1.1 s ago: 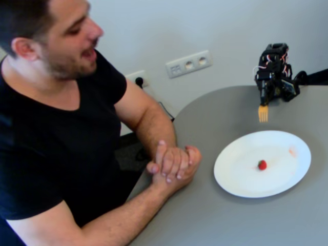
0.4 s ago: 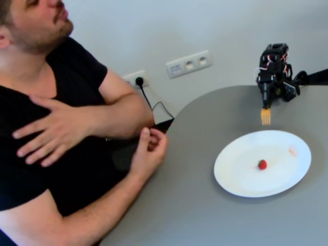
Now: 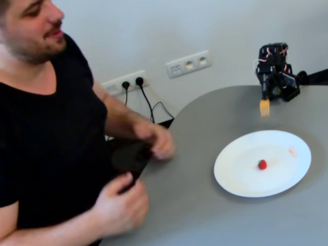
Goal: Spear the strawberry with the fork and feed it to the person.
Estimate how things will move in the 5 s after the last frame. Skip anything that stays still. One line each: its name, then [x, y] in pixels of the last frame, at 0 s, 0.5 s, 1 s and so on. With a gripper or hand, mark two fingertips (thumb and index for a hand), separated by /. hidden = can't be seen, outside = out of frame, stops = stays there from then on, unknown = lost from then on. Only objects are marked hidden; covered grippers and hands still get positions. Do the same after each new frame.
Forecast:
red strawberry: [262, 165] [262, 165] [262, 165] [261, 167] [261, 167] [259, 161] [244, 129] [215, 94] [183, 79] [151, 64] [137, 61]
small yellow fork: [264, 106] [261, 118] [265, 145] [263, 155] [261, 160] [259, 154] [245, 120] [219, 86] [189, 72] [159, 59] [147, 55]
black robot gripper: [263, 100]/[266, 100] [260, 112]/[263, 112] [264, 139]/[267, 139] [261, 150]/[264, 150] [259, 154]/[263, 154] [257, 148]/[261, 148] [245, 114]/[248, 115] [219, 79]/[223, 81] [191, 67]/[193, 70] [163, 55]/[164, 60] [151, 52]/[151, 57]
human hand on the left: [129, 176]/[139, 183] [150, 150]/[175, 155] [160, 147]/[183, 156] [159, 147]/[182, 156] [160, 147]/[182, 156] [162, 147]/[184, 156] [166, 146]/[187, 156] stops
human hand on the right: [149, 148]/[158, 157] [147, 184]/[158, 184] [155, 179]/[163, 181] [154, 180]/[162, 181] [154, 180]/[162, 182] [155, 180]/[164, 182] stops

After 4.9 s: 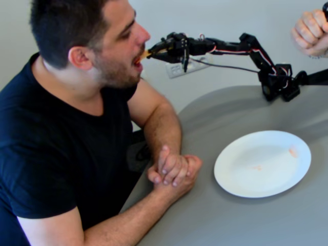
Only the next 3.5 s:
small yellow fork: [145, 55] [155, 56] [207, 73] [247, 71] [254, 64] [259, 110] [262, 108] [264, 112]
black robot gripper: [149, 52]/[149, 57] [159, 52]/[160, 57] [208, 67]/[212, 68] [245, 64]/[249, 65] [252, 58]/[256, 58] [258, 103]/[261, 104] [262, 101]/[265, 101] [263, 106]/[266, 106]
human hand on the left: [166, 147]/[187, 157] [165, 147]/[186, 157] [165, 147]/[186, 157] [165, 147]/[186, 157] [168, 147]/[189, 157] [173, 148]/[196, 159] stops

